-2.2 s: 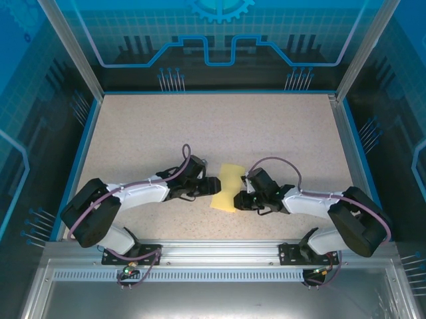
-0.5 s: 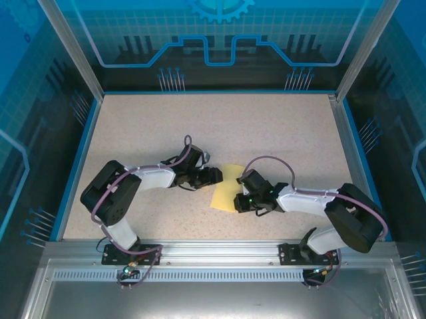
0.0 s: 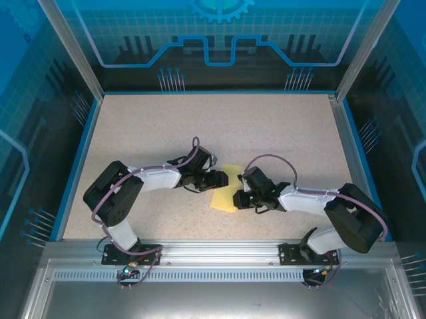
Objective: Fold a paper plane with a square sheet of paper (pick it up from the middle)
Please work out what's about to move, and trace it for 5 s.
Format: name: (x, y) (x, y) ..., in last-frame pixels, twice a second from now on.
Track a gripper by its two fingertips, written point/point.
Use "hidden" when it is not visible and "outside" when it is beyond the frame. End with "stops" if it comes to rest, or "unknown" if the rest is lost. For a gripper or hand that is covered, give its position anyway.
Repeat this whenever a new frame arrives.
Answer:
robot's left gripper: (215, 187)/(227, 184) (213, 189)/(225, 187) (211, 189)/(223, 188) (208, 195)/(220, 194) (209, 195)/(221, 193) (211, 196)/(223, 194) (216, 178)/(228, 176) (217, 174)/(229, 173) (219, 177)/(231, 176) (218, 183)/(229, 181) (218, 188)/(225, 187)

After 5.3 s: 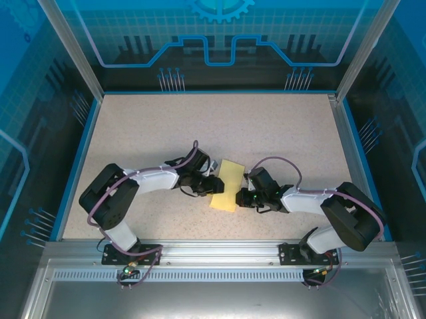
robot's left gripper: (217, 193)/(223, 192) (216, 201)/(220, 200) (215, 201)/(216, 201) (217, 201)/(218, 200) (221, 197)/(222, 197) (225, 192)/(227, 192) (228, 192)/(229, 192) (229, 192)/(231, 192) (231, 191)/(233, 191) (232, 192)/(233, 192) (232, 192)/(236, 191)

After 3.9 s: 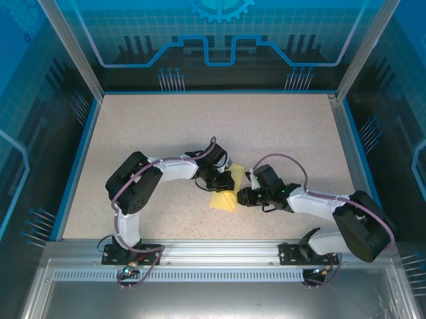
robot's right gripper: (238, 198)/(243, 197) (238, 198)/(243, 197) (236, 198)/(241, 198) (236, 197)/(241, 197) (236, 197)/(240, 197) (238, 196)/(240, 196) (234, 198)/(235, 198) (231, 202)/(231, 202) (233, 201)/(233, 201) (235, 202)/(235, 202) (233, 197)/(233, 197)

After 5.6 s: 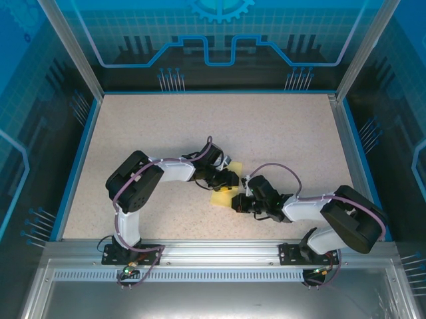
robot's left gripper: (230, 188)/(238, 186) (231, 188)/(238, 186) (231, 188)/(238, 186) (231, 188)/(238, 186) (231, 188)/(238, 186) (232, 185)/(239, 183) (229, 175)/(237, 173) (225, 193)/(231, 192) (228, 196)/(233, 194) (228, 195)/(233, 193) (226, 190)/(231, 189)

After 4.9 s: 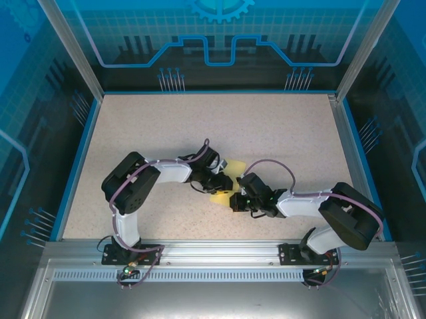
yellow folded paper: (228, 182) (229, 180) (224, 172) (221, 168) (222, 167) (222, 167) (223, 167) (224, 166) (224, 166) (225, 168) (226, 170)
robot's left gripper: (226, 191)/(231, 190) (226, 187)/(231, 185) (219, 175)/(224, 174) (220, 175)/(224, 173) (220, 175)/(225, 173) (221, 175)/(225, 173) (221, 173)/(227, 170) (219, 170)/(225, 168) (216, 166)/(222, 163) (210, 158)/(216, 156) (216, 164)/(222, 162)
robot's right gripper: (232, 203)/(232, 203) (232, 202)/(232, 202) (232, 202)/(232, 202) (233, 198)/(233, 198) (223, 183)/(224, 183) (226, 185)/(226, 185) (226, 185)/(226, 185) (226, 185)/(226, 185) (226, 185)/(226, 185) (226, 187)/(226, 187) (230, 192)/(230, 192)

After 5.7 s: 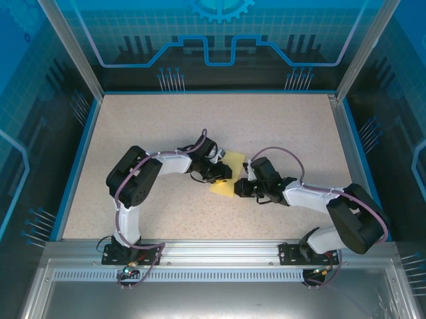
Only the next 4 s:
yellow folded paper: (228, 173) (228, 173) (228, 173) (228, 173) (229, 173) (231, 173) (232, 176) (232, 185) (231, 186)
robot's left gripper: (226, 181)/(231, 179) (226, 181)/(232, 179) (225, 179)/(232, 178) (219, 177)/(228, 175) (217, 180)/(226, 178) (220, 176)/(229, 174) (220, 180)/(229, 178) (221, 195)/(230, 193) (220, 191)/(230, 189)
robot's right gripper: (235, 188)/(236, 188) (232, 190)/(237, 190) (233, 189)/(236, 189) (235, 189)/(236, 189) (235, 189)/(235, 189) (235, 189)/(235, 189) (237, 191)/(238, 191) (239, 187)/(242, 187) (239, 190)/(245, 191)

